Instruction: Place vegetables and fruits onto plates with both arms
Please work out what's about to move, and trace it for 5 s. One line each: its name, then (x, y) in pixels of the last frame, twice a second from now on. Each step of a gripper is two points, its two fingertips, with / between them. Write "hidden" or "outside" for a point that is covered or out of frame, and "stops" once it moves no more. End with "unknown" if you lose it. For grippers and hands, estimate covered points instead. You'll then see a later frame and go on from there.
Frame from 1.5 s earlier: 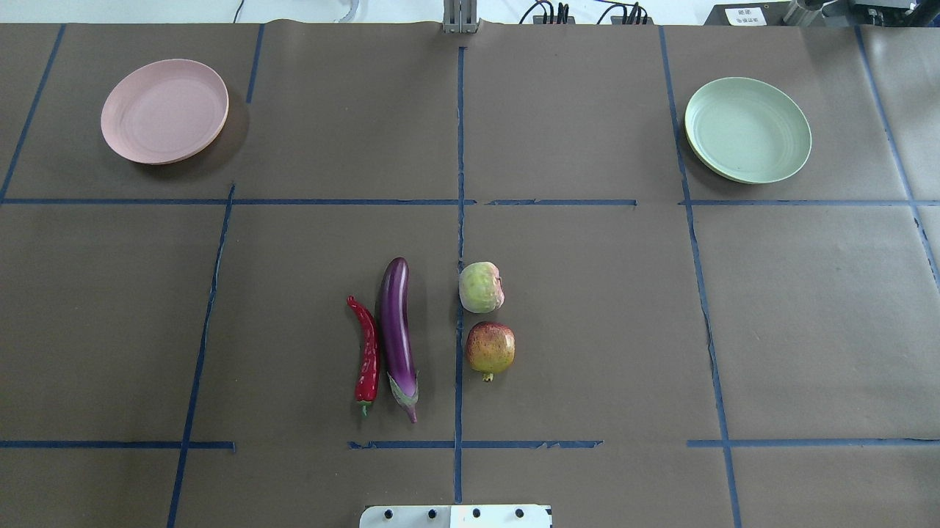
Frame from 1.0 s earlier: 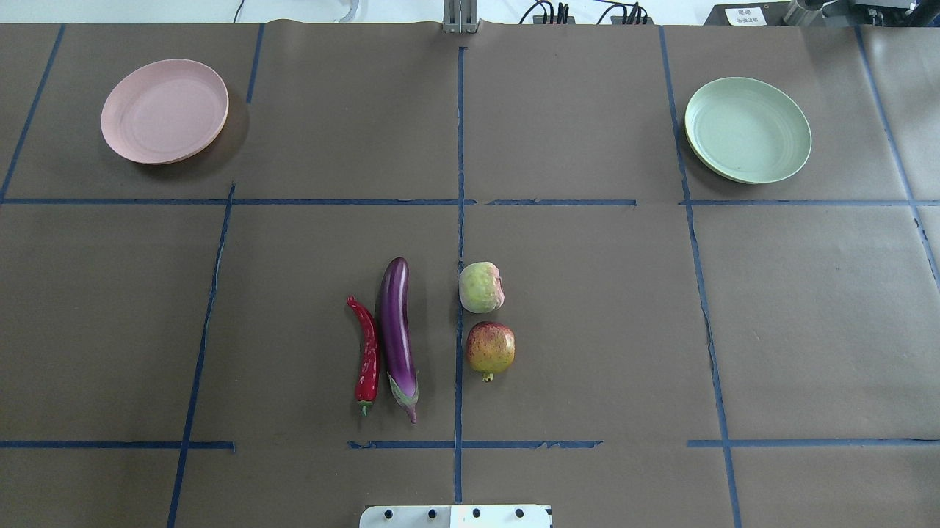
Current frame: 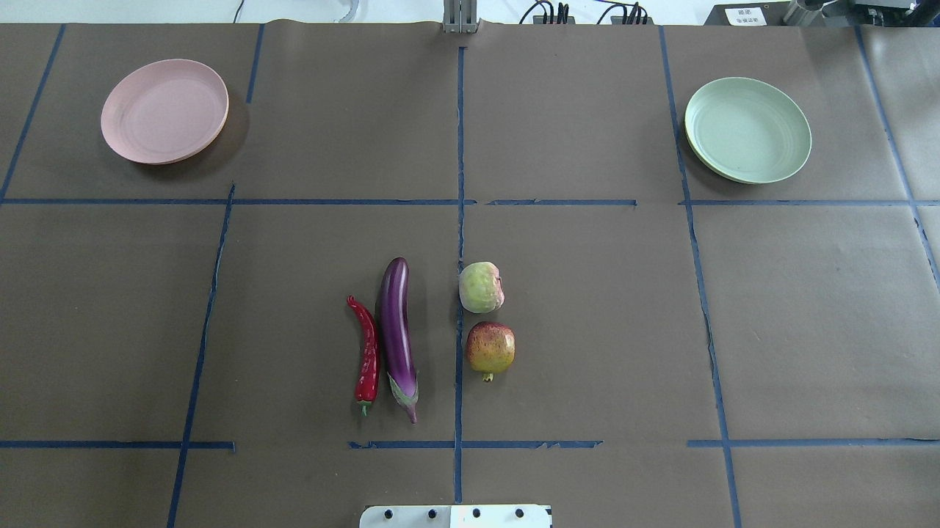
red-yellow pomegranate: (491, 349) (491, 349) (491, 349) (491, 349) (491, 349) (491, 349) (483, 349) (485, 349) (489, 345) (547, 318) (650, 244)
robot's right gripper: outside outside (879, 292)/(927, 287) (701, 273)/(753, 280) (524, 314)/(583, 321) (457, 326)/(517, 328) (456, 338)/(510, 336) (461, 349)/(515, 344) (461, 360)/(514, 354) (509, 328)/(557, 326) (626, 258)/(674, 250)

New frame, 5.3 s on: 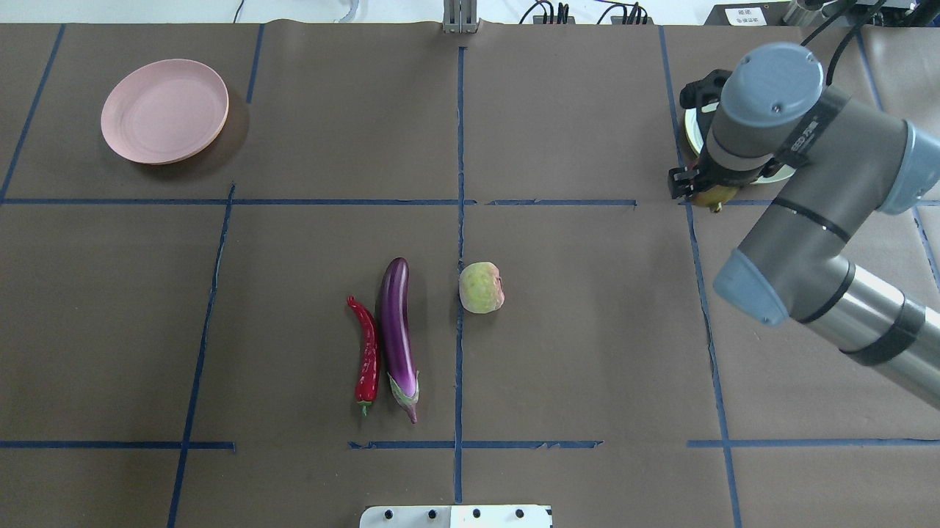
red-yellow pomegranate: (714, 182) (748, 120) (731, 119) (714, 124) (713, 123) (712, 121) (710, 117) (710, 115) (711, 117) (710, 115) hidden
pale green peach: (482, 287) (482, 287) (482, 287) (482, 287) (482, 287) (482, 287) (482, 287) (481, 287) (479, 285) (485, 275) (594, 197)
robot's right gripper: (687, 195)/(735, 184) (727, 125)/(772, 113) (715, 131)/(769, 118) (634, 200)/(690, 194) (508, 273)/(567, 272) (469, 282)/(526, 271) (466, 287)/(520, 271) (465, 294)/(517, 277) (454, 295)/(504, 280) (464, 283)/(508, 272) (582, 195)/(626, 185)

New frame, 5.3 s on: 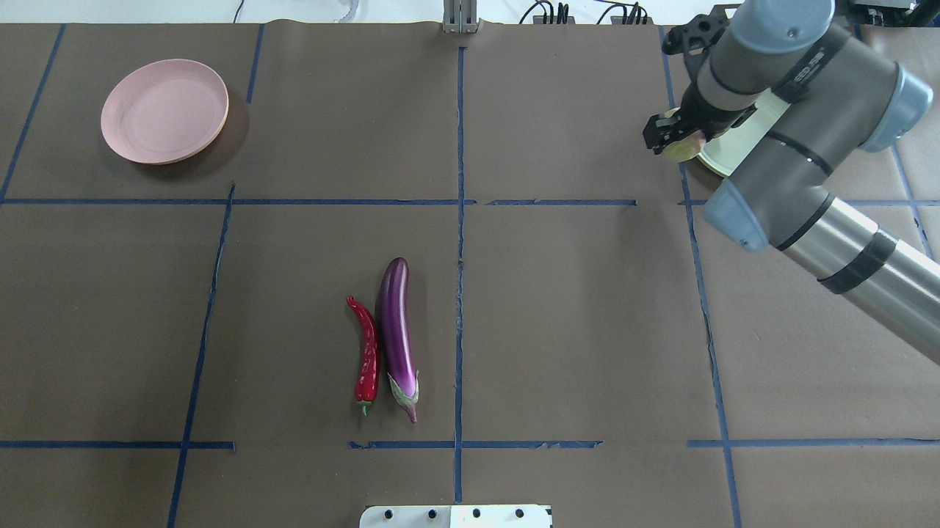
pale green peach: (681, 136) (716, 129) (751, 121) (760, 109) stops
purple eggplant: (398, 336) (398, 336) (398, 336) (398, 336) (398, 336) (398, 336) (399, 336) (400, 337) (373, 304) (265, 176) (168, 80)
robot's left gripper: outside outside outside outside (173, 229)/(225, 218) (357, 265)/(410, 261) (367, 288)/(418, 291) (381, 305)/(420, 308) (367, 233)/(390, 233) (241, 111)/(263, 102) (136, 67)/(152, 56)
robot's right gripper: (660, 147)/(704, 136) (755, 117)/(796, 104) (761, 125)/(804, 110) (767, 126)/(814, 112) (805, 145)/(850, 134) (843, 173)/(887, 163) (847, 178)/(890, 167) (846, 178)/(890, 167) (847, 179)/(890, 168) (855, 189)/(899, 178) (860, 194)/(904, 182)

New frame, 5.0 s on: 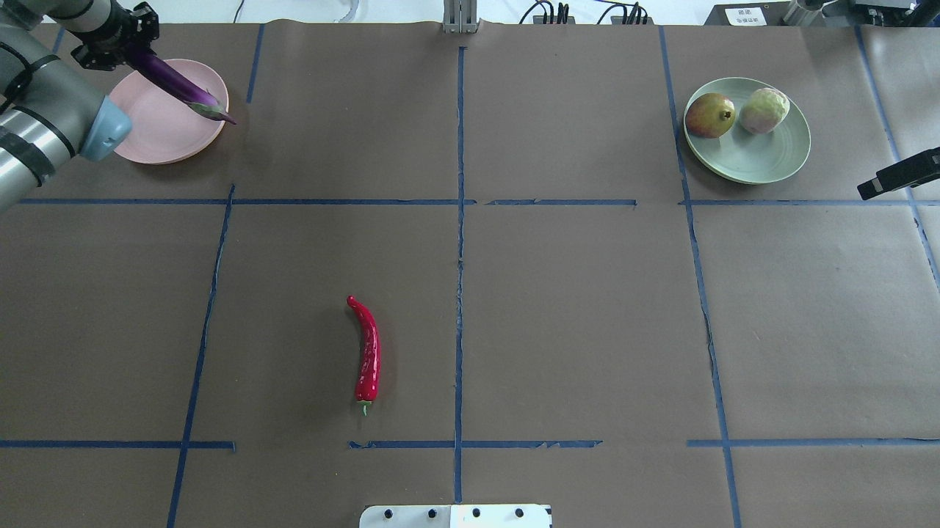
purple eggplant: (169, 79) (156, 90) (147, 97) stops
red chili pepper: (367, 353) (367, 353) (367, 353) (367, 353) (367, 353) (367, 353) (369, 352) (366, 322) (308, 224) (194, 121) (159, 109)
robot's left gripper: (139, 68)/(155, 57) (110, 66)/(137, 45) (150, 83)/(188, 49) (283, 187)/(327, 159) (346, 317)/(403, 305) (348, 372)/(406, 371) (350, 375)/(400, 376) (361, 335)/(376, 335) (279, 195)/(294, 189) (196, 124)/(207, 115) (150, 112)/(161, 104)
robot's right gripper: (860, 194)/(904, 182) (859, 192)/(903, 180) (859, 190)/(902, 178) (858, 191)/(902, 179) (851, 194)/(894, 181) (843, 195)/(887, 185) (838, 199)/(882, 188) stops

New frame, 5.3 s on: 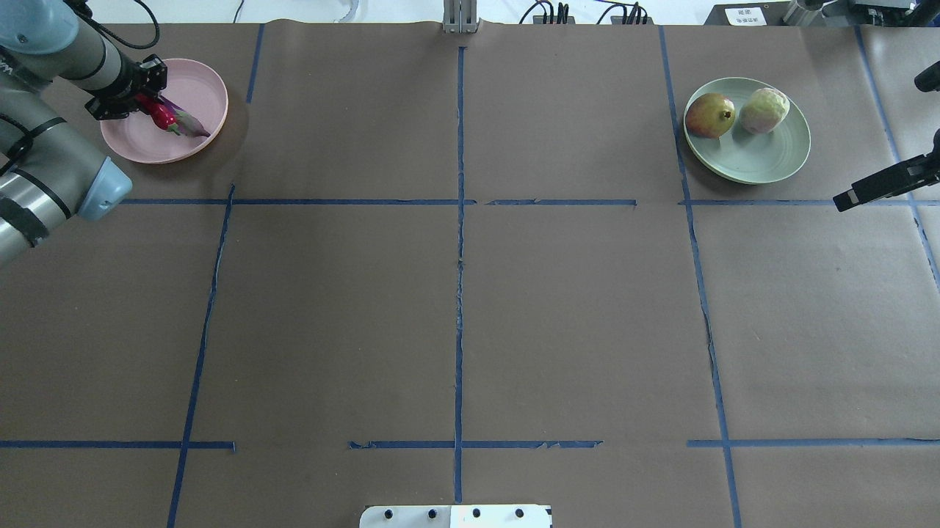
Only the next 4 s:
robot's left gripper: (140, 112)/(159, 100) (146, 114)/(193, 86) (92, 159)/(150, 145) outside outside outside outside outside outside
robot's right gripper: (836, 205)/(879, 192) (839, 207)/(882, 194) (904, 183)/outside outside outside outside outside outside outside

